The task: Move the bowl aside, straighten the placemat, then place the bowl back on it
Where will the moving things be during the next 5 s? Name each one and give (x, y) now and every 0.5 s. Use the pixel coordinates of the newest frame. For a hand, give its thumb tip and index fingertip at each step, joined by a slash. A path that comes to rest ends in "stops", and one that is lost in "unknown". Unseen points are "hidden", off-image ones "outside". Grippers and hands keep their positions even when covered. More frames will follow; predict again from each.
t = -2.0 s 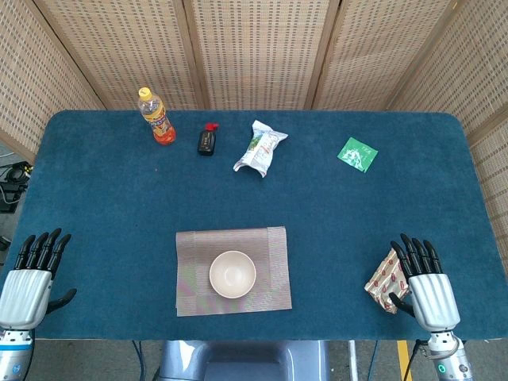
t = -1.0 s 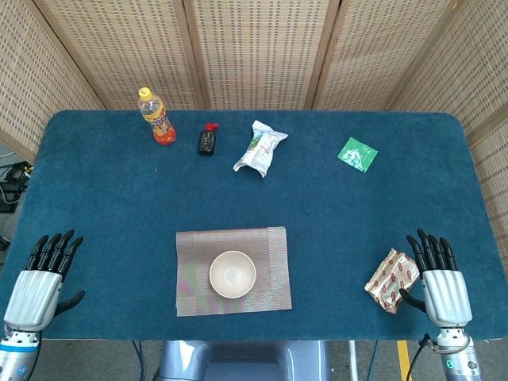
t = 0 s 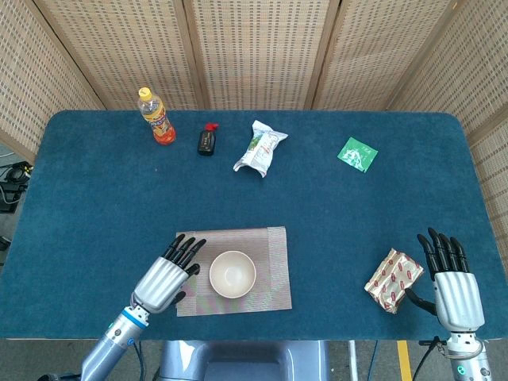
cream bowl: (233, 275) (233, 275) (233, 275) (225, 270) (192, 252) (123, 248) (105, 262) (100, 263) stops
left robot hand: (185, 294)/(198, 270) (206, 297)/(222, 274) (217, 291)/(230, 275) (210, 286)/(221, 271) (178, 268)/(187, 254) (111, 272)/(115, 260) (93, 285)/(96, 275) (89, 285)/(91, 269) (92, 283)/(99, 244) (123, 297)/(137, 252) (156, 313)/(178, 276)
right robot hand: (406, 290)/(418, 235) (406, 290)/(418, 235) (408, 289)/(421, 234) (407, 289)/(420, 234) (407, 290)/(420, 234) (402, 292)/(413, 237) (400, 294)/(409, 239) (400, 293)/(410, 238) (400, 293)/(410, 238) (401, 293)/(411, 238) (403, 292)/(414, 237)

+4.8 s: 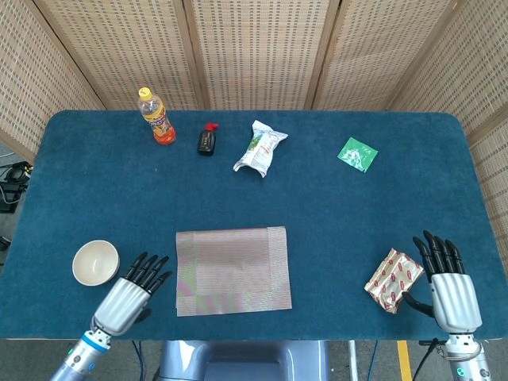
taupe woven placemat: (233, 271) (233, 271) (234, 270) (235, 269) (235, 269) (234, 269) (234, 269) (231, 268) (229, 266) (228, 250) (228, 233)
left robot hand: (150, 310)/(171, 273) (165, 317)/(188, 282) (177, 316)/(200, 286) (182, 314)/(202, 290) (183, 313)/(197, 295) (184, 311)/(193, 298) (183, 308)/(191, 294) (177, 294)/(185, 278) (168, 251)/(175, 235) (161, 203)/(166, 187) (155, 188)/(164, 153)

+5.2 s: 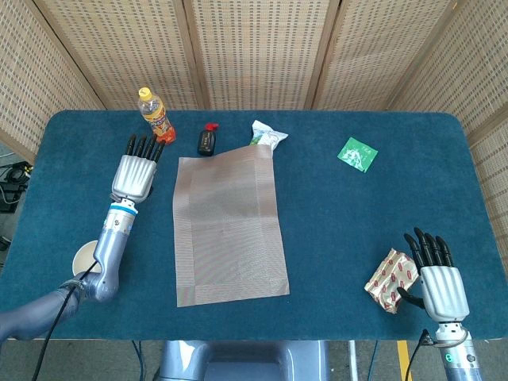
left robot hand: (152, 189)/(164, 142) (138, 202)/(149, 154) (93, 248)/(94, 194) (76, 279)/(73, 227) (75, 279)/(71, 226) (78, 280)/(76, 227) stops
right robot hand: (398, 288)/(405, 234) (392, 294)/(396, 240) (386, 297)/(387, 244) (360, 305)/(353, 253) (306, 313)/(289, 265) (290, 304)/(273, 258) (284, 302)/(266, 257) (275, 298)/(258, 256) (270, 291)/(256, 254) (271, 289)/(257, 250) (273, 282)/(260, 253)

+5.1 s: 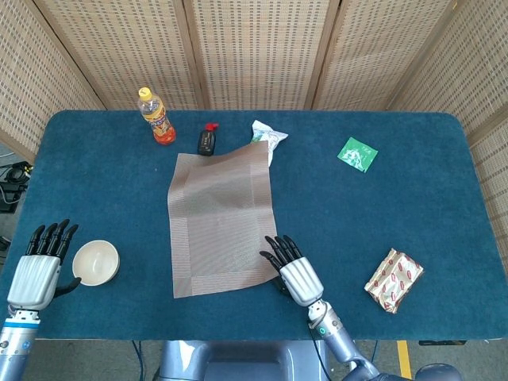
taupe woven placemat: (223, 221) (223, 221) (225, 221) (230, 224) (248, 244) (269, 247) (286, 239) stops
left robot hand: (80, 279)/(78, 225) (80, 279)/(78, 226) (81, 279)/(79, 226) (82, 280)/(80, 227) (82, 281)/(80, 228) (81, 280)/(78, 227) (81, 279)/(78, 225) (84, 279)/(81, 225) (96, 271)/(95, 217) (142, 255)/(156, 205) (184, 243)/(206, 200)
right robot hand: (274, 280)/(260, 253) (273, 280)/(269, 269) (273, 280)/(272, 273) (284, 282)/(281, 276) (316, 290)/(312, 283) (353, 257)/(350, 250) (376, 219)/(374, 204) (399, 233)/(409, 180) (401, 283)/(414, 232) (404, 282)/(418, 230) (409, 279)/(426, 226)

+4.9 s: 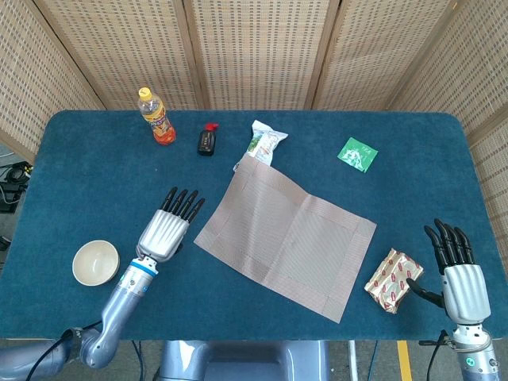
taupe woven placemat: (286, 239) (286, 239) (286, 239) (289, 240) (291, 240) (288, 239) (277, 240) (265, 249) (256, 260) stops
left robot hand: (182, 244)/(204, 199) (194, 238)/(212, 204) (202, 238)/(217, 207) (211, 238)/(229, 207) (218, 237)/(225, 222) (210, 239)/(216, 226) (195, 243)/(201, 230) (183, 265)/(191, 254) (184, 300)/(193, 288) (181, 309)/(197, 290) (152, 321)/(179, 284)
right robot hand: (408, 279)/(425, 227) (413, 276)/(433, 223) (414, 275)/(435, 221) (414, 273)/(435, 221) (412, 275)/(433, 221) (410, 276)/(430, 223) (409, 280)/(429, 226) (408, 284)/(426, 231) (406, 289)/(424, 236) (404, 291)/(421, 237) (401, 293)/(415, 240)

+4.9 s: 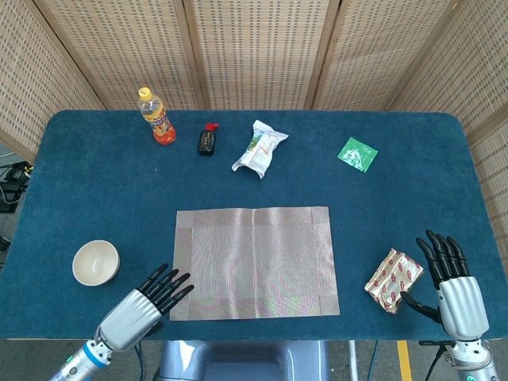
cream bowl: (96, 263) (96, 263) (96, 263) (96, 263) (98, 262) (120, 258) (181, 256) (231, 259) (248, 260) stops
left robot hand: (163, 325)/(193, 287) (108, 307)/(125, 271) (83, 295)/(91, 267) (88, 290)/(91, 271) (92, 287)/(93, 279) (113, 283)/(113, 275) (169, 279)/(175, 268) (219, 277)/(229, 264) (237, 276)/(247, 262) (232, 275)/(248, 249) (173, 271)/(190, 225)
right robot hand: (402, 292)/(417, 239) (396, 295)/(408, 242) (394, 296)/(406, 243) (394, 296)/(405, 243) (395, 296)/(406, 243) (396, 295)/(409, 242) (399, 295)/(413, 241) (401, 294)/(416, 240) (402, 294)/(418, 240) (402, 294)/(418, 240) (401, 294)/(414, 239)

